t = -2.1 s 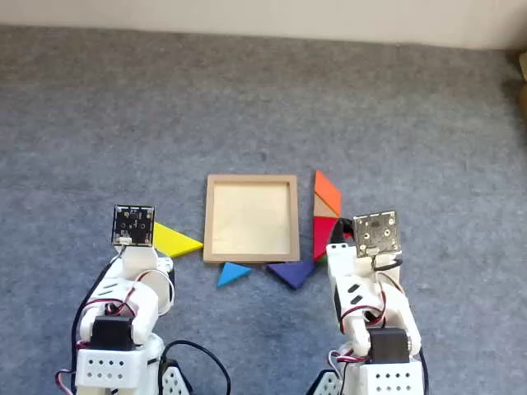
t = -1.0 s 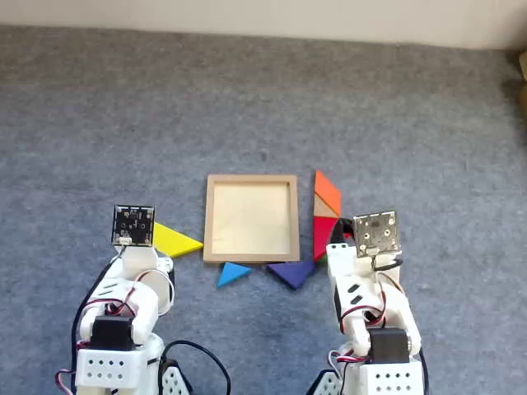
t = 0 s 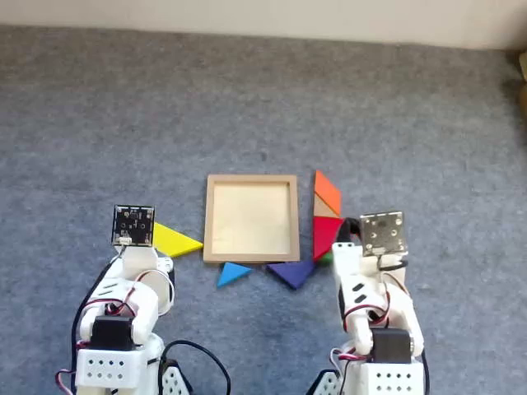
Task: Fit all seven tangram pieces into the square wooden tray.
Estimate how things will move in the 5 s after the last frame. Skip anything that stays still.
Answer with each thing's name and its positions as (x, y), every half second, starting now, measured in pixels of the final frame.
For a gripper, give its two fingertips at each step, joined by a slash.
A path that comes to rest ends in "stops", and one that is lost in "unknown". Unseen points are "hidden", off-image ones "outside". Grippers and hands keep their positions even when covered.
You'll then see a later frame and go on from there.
red large triangle: (332, 234) (332, 234) (332, 234) (332, 234) hidden (365, 239) (363, 234) (367, 234) (370, 235) (368, 240) (367, 243)
right gripper: (347, 219)/(353, 220) (347, 231)/(354, 232) (339, 238)/(348, 238) (332, 234)/(351, 233) (321, 238)/(361, 233) (347, 232)/(388, 236) (345, 215)/(390, 220) (343, 217)/(390, 231) (346, 220)/(394, 238) (346, 227)/(397, 240) (344, 235)/(396, 242)

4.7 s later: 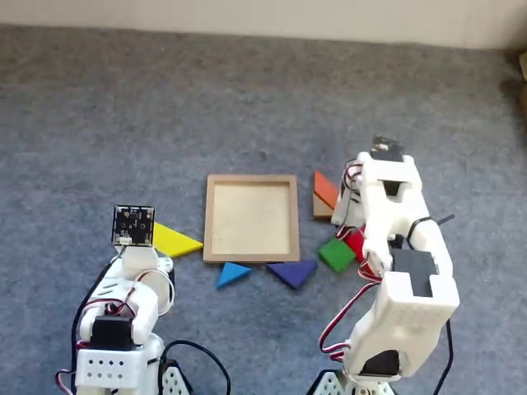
green square: (337, 255) (335, 259) (334, 263) (333, 266) stops
right gripper: (345, 231)/(397, 241) (343, 237)/(396, 242) (340, 244)/(395, 243) (339, 247)/(395, 243) (341, 242)/(396, 238) (341, 240)/(396, 237) (337, 251)/(393, 249) (337, 251)/(391, 248) (339, 250)/(387, 244) (340, 250)/(383, 241) (342, 242)/(380, 233)

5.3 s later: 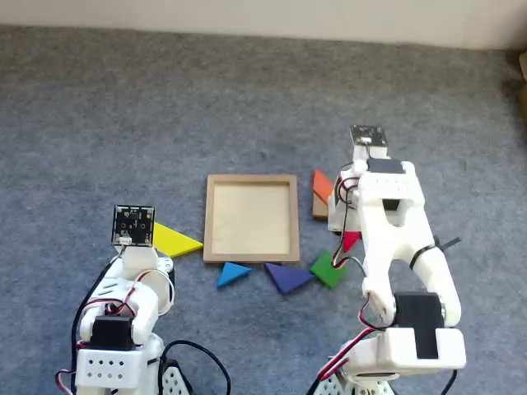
red large triangle: (357, 225) (357, 223) (357, 222) (365, 229) (371, 227) (371, 227) (371, 227) (371, 227) (372, 228) (369, 237) (362, 257)
right gripper: (343, 232)/(379, 225) (345, 213)/(382, 219) (340, 197)/(380, 207) (338, 215)/(387, 230) (347, 221)/(397, 229) (345, 216)/(395, 226) (343, 212)/(393, 223) (344, 210)/(394, 222) (348, 211)/(397, 221) (345, 210)/(394, 217) (331, 202)/(382, 206)

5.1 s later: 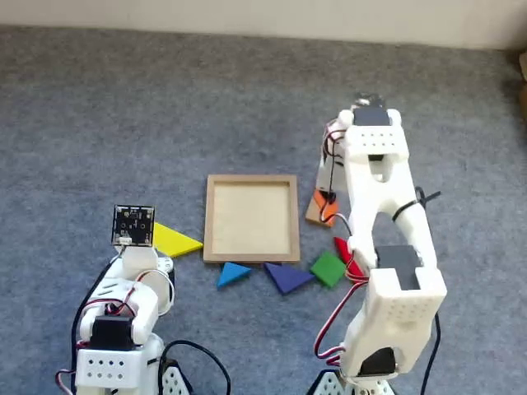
red large triangle: (361, 261) (361, 261) (361, 261) (363, 258) (374, 232) (379, 226) (380, 226) (383, 223) (380, 217) (364, 211) (340, 208)
right gripper: (328, 200)/(380, 203) (334, 237)/(385, 239) (348, 264)/(385, 246) (354, 264)/(385, 245) (361, 234)/(391, 220) (360, 235)/(391, 216) (361, 243)/(390, 218) (367, 243)/(390, 216) (366, 234)/(385, 211) (348, 225)/(368, 204) (321, 220)/(343, 200)

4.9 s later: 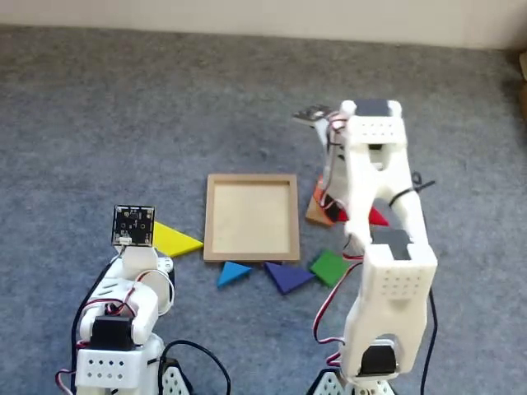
red large triangle: (352, 207) (295, 214) (271, 206) (275, 206) (277, 209) (277, 211) (280, 215) (279, 214) (278, 215) stops
right gripper: (333, 218)/(355, 198) (271, 226)/(297, 205) (239, 205)/(274, 196) (244, 201)/(280, 196) (248, 203)/(283, 197) (251, 205)/(284, 193) (262, 224)/(279, 215) (263, 212)/(278, 206) (266, 207)/(278, 202) (270, 213)/(280, 209) (289, 210)/(298, 206)

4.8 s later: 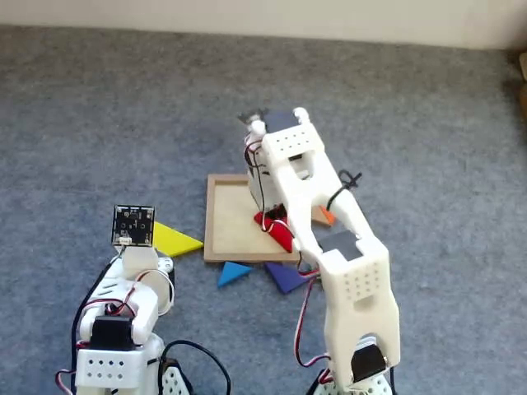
right gripper: (273, 216)/(282, 212) (313, 201)/(324, 197) (305, 233)/(317, 228) (298, 265)/(310, 258) (290, 285)/(302, 276) (287, 287)/(298, 279) (287, 279)/(299, 271) (289, 268)/(300, 261) (295, 263)/(306, 256) (309, 223)/(320, 219) (318, 199)/(329, 197)

